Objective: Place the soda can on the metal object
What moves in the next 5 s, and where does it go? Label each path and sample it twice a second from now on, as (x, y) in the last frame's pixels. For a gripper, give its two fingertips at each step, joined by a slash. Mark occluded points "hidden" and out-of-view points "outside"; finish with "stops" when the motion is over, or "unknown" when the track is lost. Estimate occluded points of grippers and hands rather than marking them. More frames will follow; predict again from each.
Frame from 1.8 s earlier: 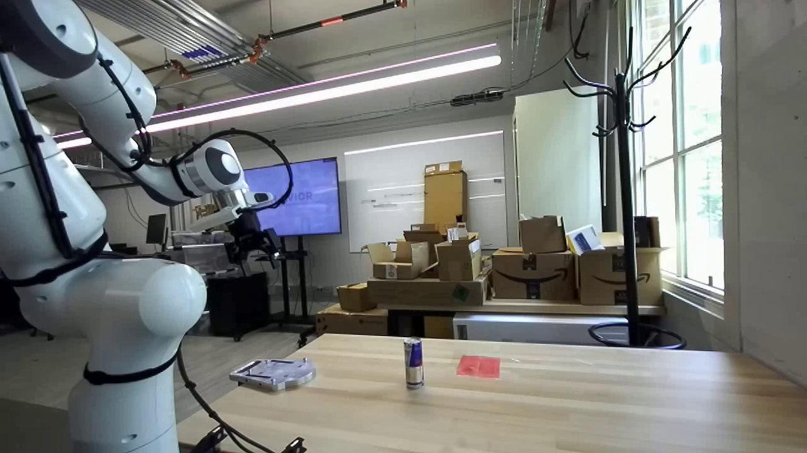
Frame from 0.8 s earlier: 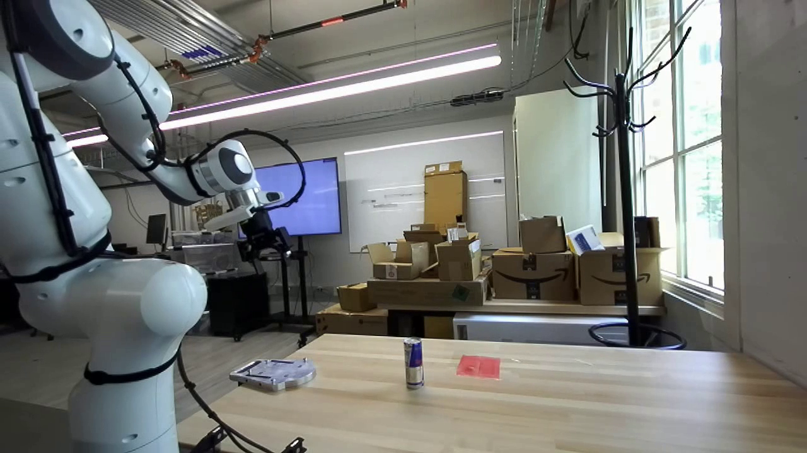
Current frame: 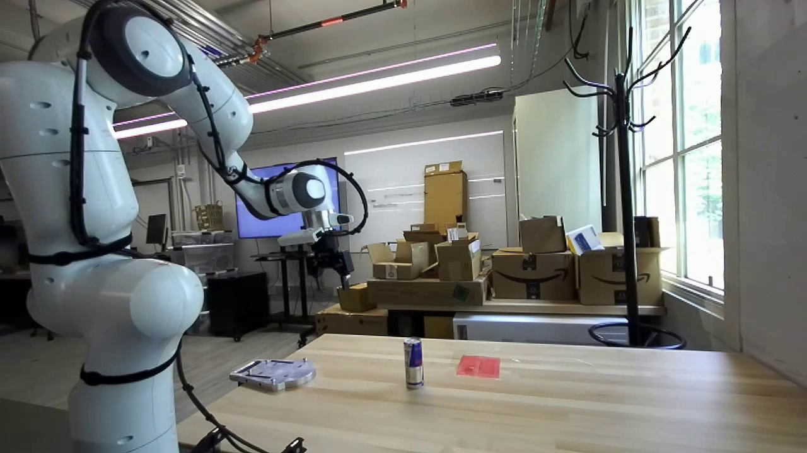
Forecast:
blue and silver soda can: (414, 362) (414, 362) (414, 362) (414, 362) (414, 362) (414, 362) (413, 361) (411, 356) (408, 351) (390, 327) (336, 302)
gripper: (346, 289)/(322, 290) (371, 308)/(349, 306) (383, 322)/(362, 318) (399, 331)/(380, 325) (411, 337)/(392, 330) (419, 343)/(401, 337) (423, 353)/(405, 346) (422, 356)/(407, 350) (420, 356)/(409, 351) (401, 322)/(390, 318) (345, 293)/(332, 291)

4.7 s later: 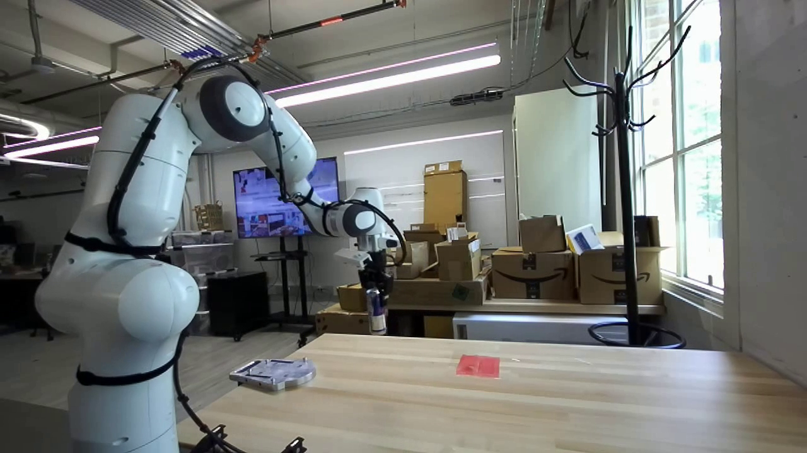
blue and silver soda can: (377, 312) (317, 299) (284, 303) (284, 313) (284, 323) (284, 333) (281, 342) (280, 345) stops
gripper: (386, 307)/(374, 304) (324, 292)/(311, 291) (293, 295)/(278, 295) (290, 302)/(276, 303) (292, 317)/(278, 317) (293, 325)/(278, 326) (291, 334)/(276, 335) (290, 337)/(275, 337) (290, 339)/(275, 339) (290, 340)/(275, 340) (295, 320)/(272, 319)

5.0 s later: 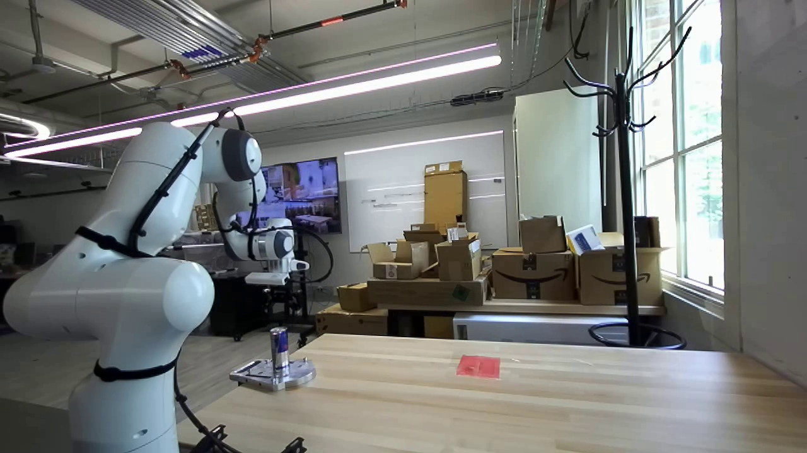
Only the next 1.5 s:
gripper: (295, 320)/(272, 319) (308, 297)/(285, 296) (328, 306)/(305, 305) (332, 309)/(309, 307)

